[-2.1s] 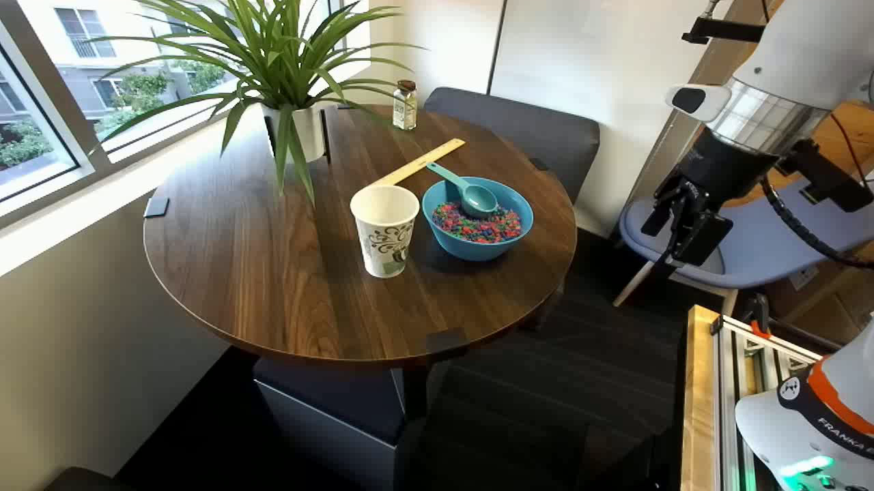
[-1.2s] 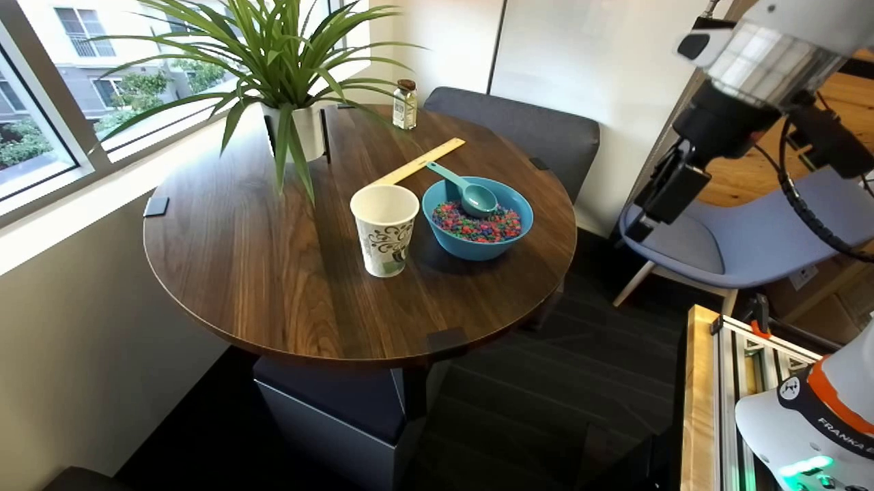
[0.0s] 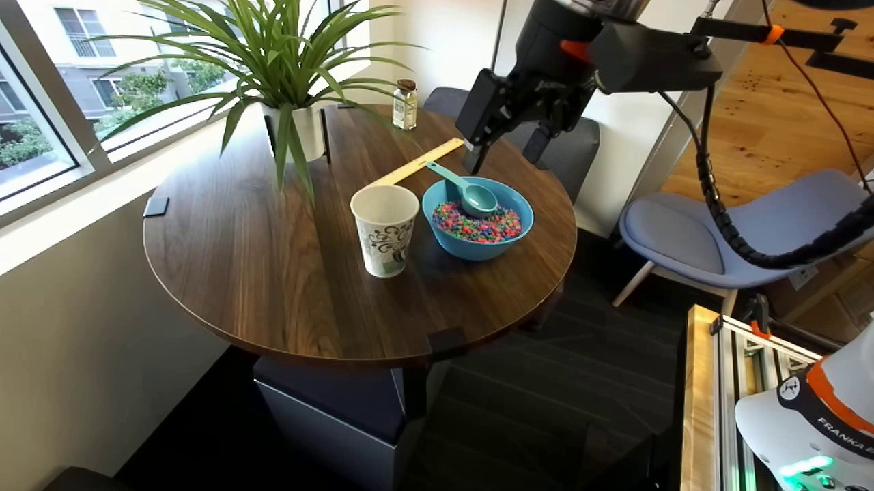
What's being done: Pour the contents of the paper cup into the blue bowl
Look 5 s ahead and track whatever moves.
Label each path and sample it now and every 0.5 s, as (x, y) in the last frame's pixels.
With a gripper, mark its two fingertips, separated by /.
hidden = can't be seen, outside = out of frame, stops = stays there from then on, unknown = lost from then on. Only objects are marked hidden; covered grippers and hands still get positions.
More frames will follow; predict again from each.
patterned white paper cup: (385, 229) (385, 229) (385, 229) (384, 229) (390, 203) (453, 116) (521, 74) hidden hidden hidden (540, 95)
gripper: (525, 158)/(471, 169) (468, 177)/(417, 186) (435, 194)/(394, 201) (421, 213)/(404, 215) (411, 207)/(409, 208) (487, 81)/(485, 81) (561, 38)/(559, 39) (564, 92)/(562, 94) (566, 107)/(564, 109) (537, 95)/(536, 97) (534, 77)/(533, 80)

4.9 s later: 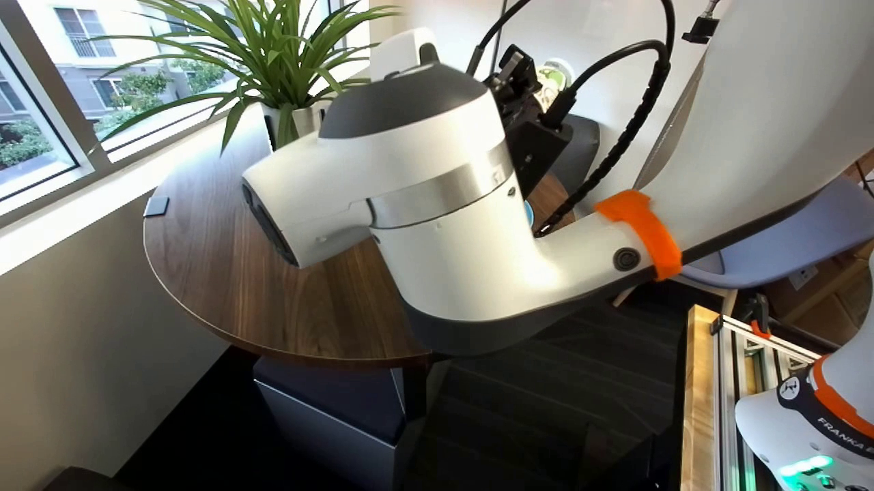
patterned white paper cup: (541, 98) (538, 79) (538, 79) (567, 67) (597, 55) (566, 110) (495, 128) (415, 137) (372, 159) (338, 184) (351, 198)
gripper: (534, 80)/(532, 83) (523, 73)/(522, 75) (526, 63)/(525, 66) (562, 41)/(561, 43) (613, 11)/(611, 14) (597, 68)/(595, 70) (516, 97)/(514, 98) (458, 103)/(455, 104) (369, 123)/(367, 123) (368, 165)/(366, 165) (393, 188)/(391, 188)

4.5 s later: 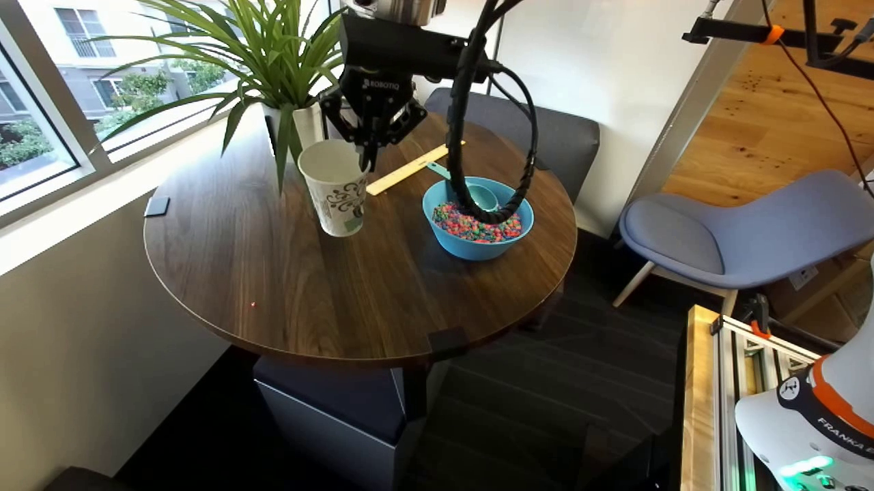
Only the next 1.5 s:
patterned white paper cup: (336, 185) (352, 199) (368, 212) (382, 225)
gripper: (369, 169)/(367, 169) (395, 190)/(393, 190) (415, 206)/(399, 207) (439, 159)/(389, 159)

